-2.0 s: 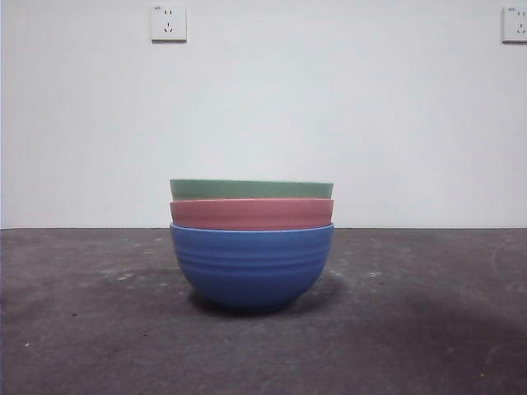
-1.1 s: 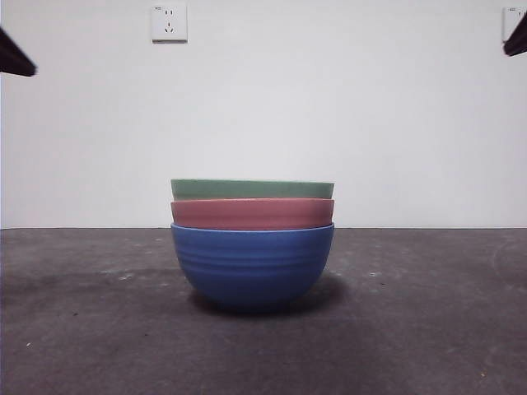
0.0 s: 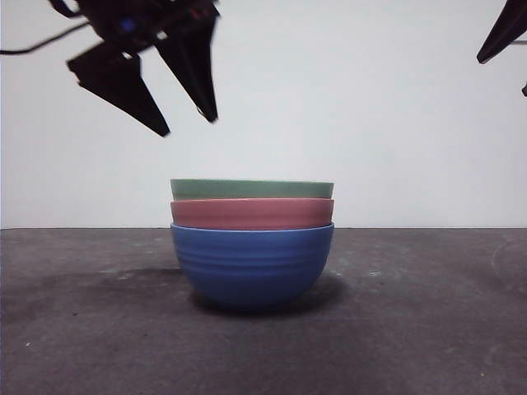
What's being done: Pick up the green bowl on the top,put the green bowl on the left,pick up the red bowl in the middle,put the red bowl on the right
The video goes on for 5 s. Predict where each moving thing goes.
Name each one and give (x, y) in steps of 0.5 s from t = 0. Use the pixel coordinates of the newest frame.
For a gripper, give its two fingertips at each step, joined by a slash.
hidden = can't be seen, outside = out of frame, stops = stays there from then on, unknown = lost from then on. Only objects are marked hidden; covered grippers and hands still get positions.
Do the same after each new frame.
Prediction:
green bowl: (252, 223) (252, 223) (250, 220) (255, 205) (217, 182) (114, 181) (79, 229) (82, 264) stops
left gripper: (214, 120)/(167, 134) (206, 189)/(178, 197) (195, 190)/(187, 191) (202, 170)/(195, 170) (163, 147)/(156, 148) (57, 148)/(51, 149) (25, 196)/(18, 197) (34, 219)/(17, 221) (43, 131)/(0, 138) (11, 16)/(0, 31) (5, 23)/(0, 37)
right gripper: (479, 61)/(524, 92) (479, 62)/(524, 93) (479, 62)/(524, 93) (480, 62)/(524, 93) (481, 63)/(525, 94) (482, 64)/(525, 96) (482, 65)/(525, 96) (465, 59)/(512, 93) (384, 66)/(436, 101) (316, 169)/(349, 173) (320, 210)/(340, 211)

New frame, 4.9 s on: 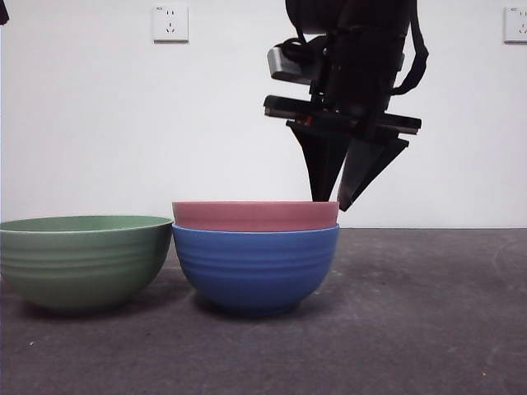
red bowl: (255, 246) (256, 243) (256, 241) (255, 217) (263, 205) (339, 142) (429, 205) (422, 246) (419, 264) stops
blue bowl: (255, 269) (256, 270) (256, 270) (254, 258) (253, 271) stops
left gripper: (6, 22)/(0, 37) (4, 23)/(0, 38) (3, 24)/(0, 39) (3, 24)/(0, 39) (3, 24)/(0, 39) (12, 16)/(0, 33) (13, 16)/(0, 33) (21, 14)/(0, 31) (30, 6)/(4, 22) outside outside
right gripper: (320, 208)/(343, 210) (321, 213)/(332, 213) (319, 213)/(326, 213) (317, 189)/(325, 189) (325, 175)/(332, 175) (399, 111)/(406, 111) (487, 172)/(496, 172) (471, 215)/(496, 217) (443, 103)/(464, 106) outside outside

